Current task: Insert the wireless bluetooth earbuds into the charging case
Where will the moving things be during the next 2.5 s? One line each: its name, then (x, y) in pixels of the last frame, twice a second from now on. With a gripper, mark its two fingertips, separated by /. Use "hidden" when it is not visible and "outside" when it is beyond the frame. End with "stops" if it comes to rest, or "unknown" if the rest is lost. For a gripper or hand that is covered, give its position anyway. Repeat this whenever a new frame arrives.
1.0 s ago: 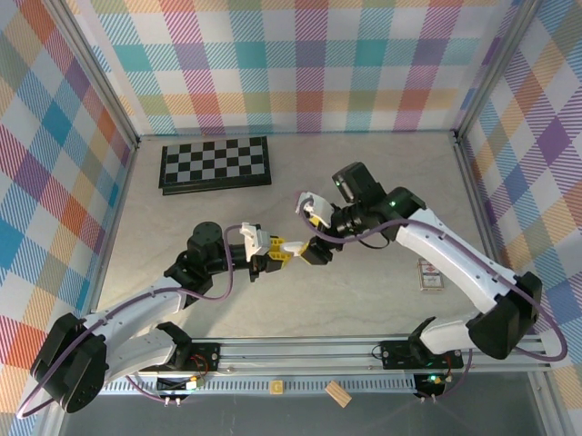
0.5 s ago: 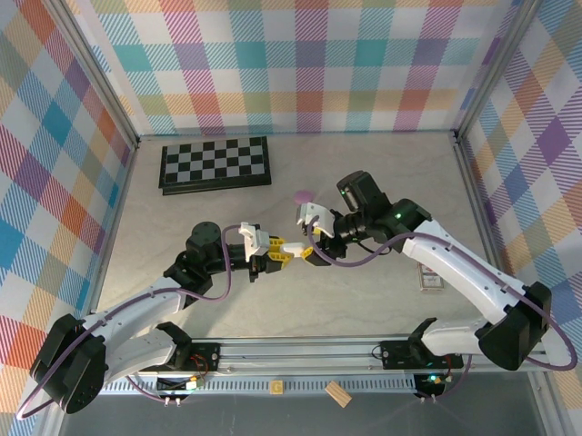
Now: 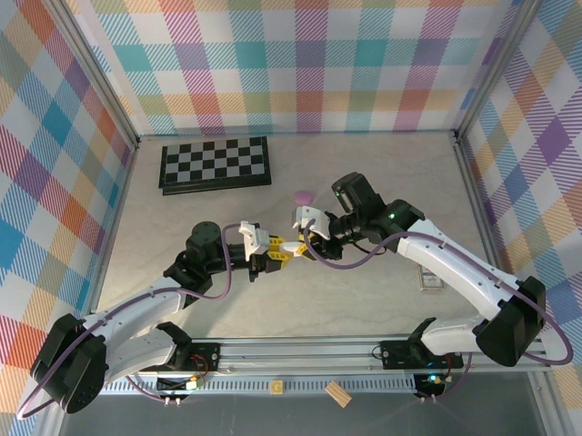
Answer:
white earbud charging case: (293, 248) (303, 242) (311, 240) (312, 246) stops
robot's left gripper: (290, 248)/(291, 254) (281, 229)/(292, 259) (273, 235)/(288, 265) (267, 232)/(285, 260) (207, 221)/(239, 231) (193, 223)/(224, 226)
robot's right gripper: (299, 251)/(299, 245) (313, 236)/(316, 233) (315, 243)/(318, 243) (312, 244)/(327, 242) (362, 212)/(392, 208) (386, 213)/(416, 213)

